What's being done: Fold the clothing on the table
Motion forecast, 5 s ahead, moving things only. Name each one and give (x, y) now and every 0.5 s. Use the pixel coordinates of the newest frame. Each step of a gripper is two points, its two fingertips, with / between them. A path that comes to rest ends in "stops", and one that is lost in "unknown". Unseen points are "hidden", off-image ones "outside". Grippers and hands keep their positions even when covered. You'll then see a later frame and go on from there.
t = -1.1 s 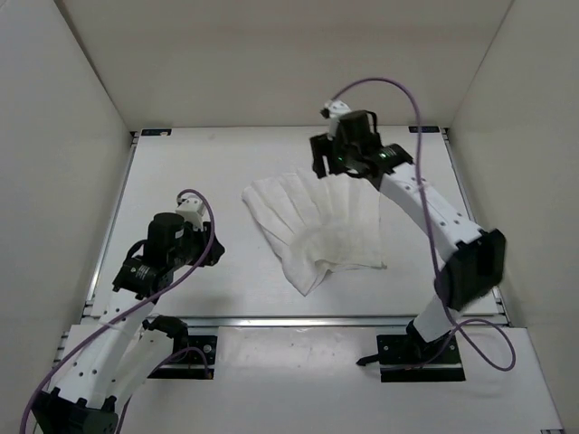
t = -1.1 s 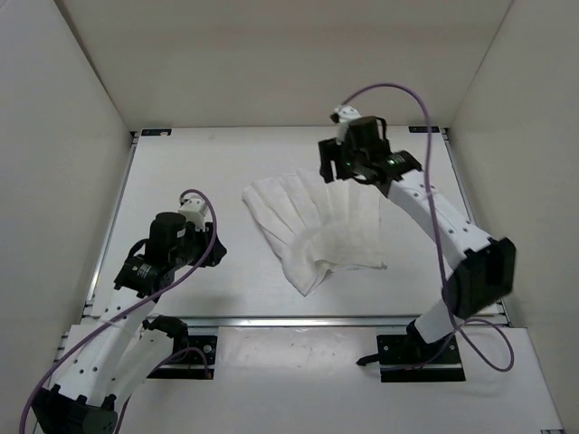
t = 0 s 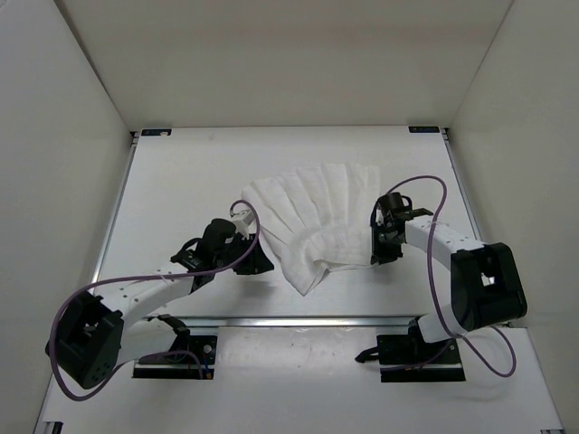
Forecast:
white pleated skirt: (320, 222) (306, 214) (305, 212) (305, 212) (302, 213) (296, 213) (290, 213) (286, 185) (287, 214) (293, 238) (296, 240)
left gripper: (273, 268)/(253, 272) (272, 277)/(254, 279) (278, 274)/(263, 275) (272, 273)/(258, 272) (260, 262)/(256, 264) (247, 216)/(243, 219) (234, 171)/(230, 173) (234, 159)/(231, 161) (238, 231)/(235, 233) (242, 278)/(238, 280) (243, 259)/(240, 261)
right gripper: (372, 263)/(382, 264) (352, 262)/(357, 264) (348, 259)/(351, 261) (345, 253)/(349, 255) (342, 244)/(346, 246) (340, 202)/(343, 205) (337, 160)/(340, 163) (331, 152)/(334, 155) (338, 223)/(341, 226) (347, 274)/(349, 276) (348, 261)/(351, 264)

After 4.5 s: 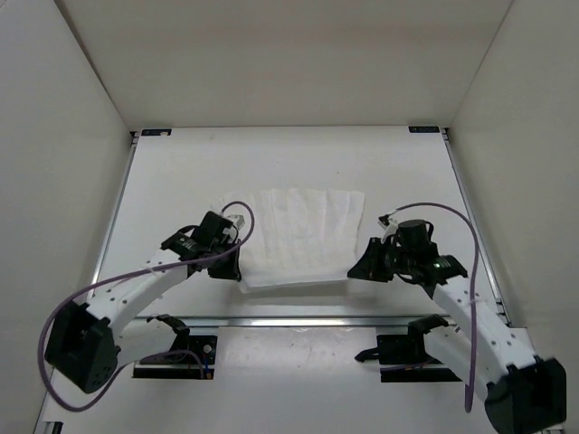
white pleated skirt: (293, 238) (296, 240) (298, 242) (299, 231) (300, 227) (301, 227) (304, 226) (322, 190) (318, 187) (314, 191) (317, 196)
left gripper: (242, 279)/(238, 281) (243, 260)/(240, 262) (245, 242)/(242, 243) (243, 206)/(231, 210) (247, 230)/(231, 235) (254, 252)/(237, 257) (249, 256)/(244, 259) (279, 203)/(276, 205) (291, 199)/(288, 201) (294, 204)/(291, 205) (288, 208)/(286, 209)
right gripper: (346, 275)/(349, 278) (348, 262)/(350, 265) (349, 250)/(352, 253) (342, 202)/(350, 209) (355, 221)/(369, 233) (352, 231)/(364, 245) (357, 230)/(364, 237) (371, 190)/(374, 193) (325, 186)/(328, 188) (294, 194)/(297, 195) (299, 202)/(305, 203)

